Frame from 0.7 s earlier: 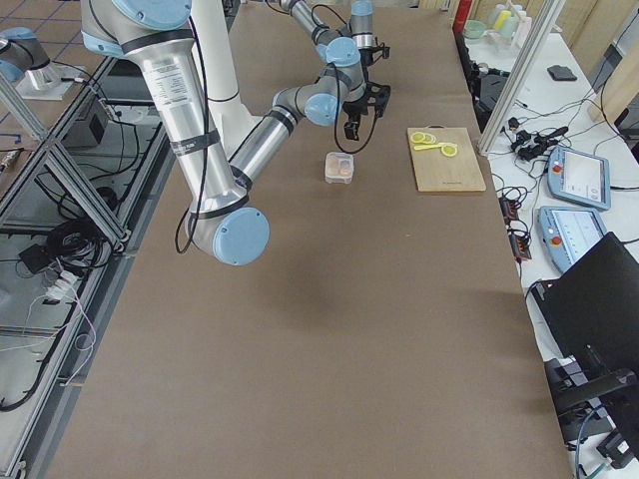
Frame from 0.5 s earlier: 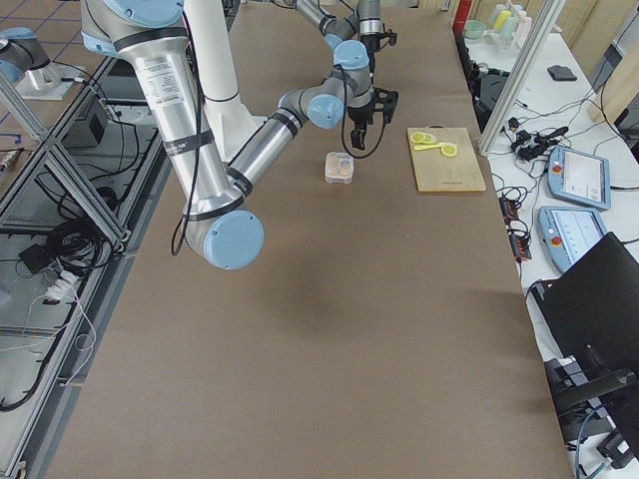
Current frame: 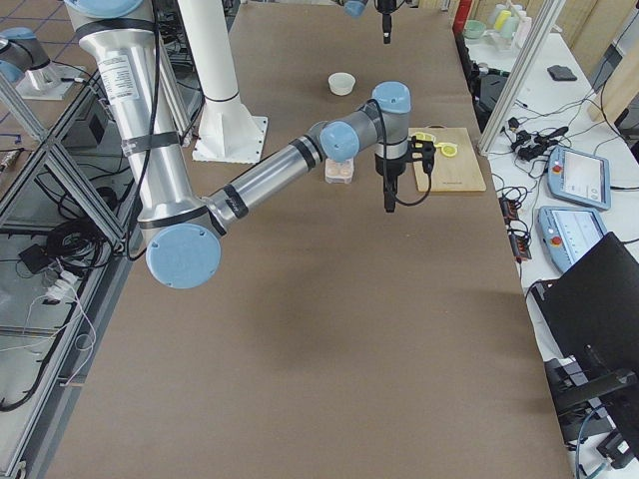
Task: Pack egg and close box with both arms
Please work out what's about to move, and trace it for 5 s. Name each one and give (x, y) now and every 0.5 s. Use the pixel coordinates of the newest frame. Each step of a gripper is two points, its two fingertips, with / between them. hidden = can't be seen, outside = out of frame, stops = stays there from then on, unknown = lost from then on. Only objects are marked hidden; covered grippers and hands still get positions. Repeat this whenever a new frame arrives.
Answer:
robot's left gripper: (386, 45)/(385, 45) (396, 13)/(392, 17) outside outside outside outside outside stops
robot's right gripper: (390, 189)/(390, 213) (394, 265)/(402, 295) (366, 317)/(372, 353) (340, 336)/(343, 372) (340, 334)/(342, 371) (341, 330)/(344, 367) (340, 331)/(343, 367) (338, 331)/(341, 368) (339, 329)/(342, 366) stops

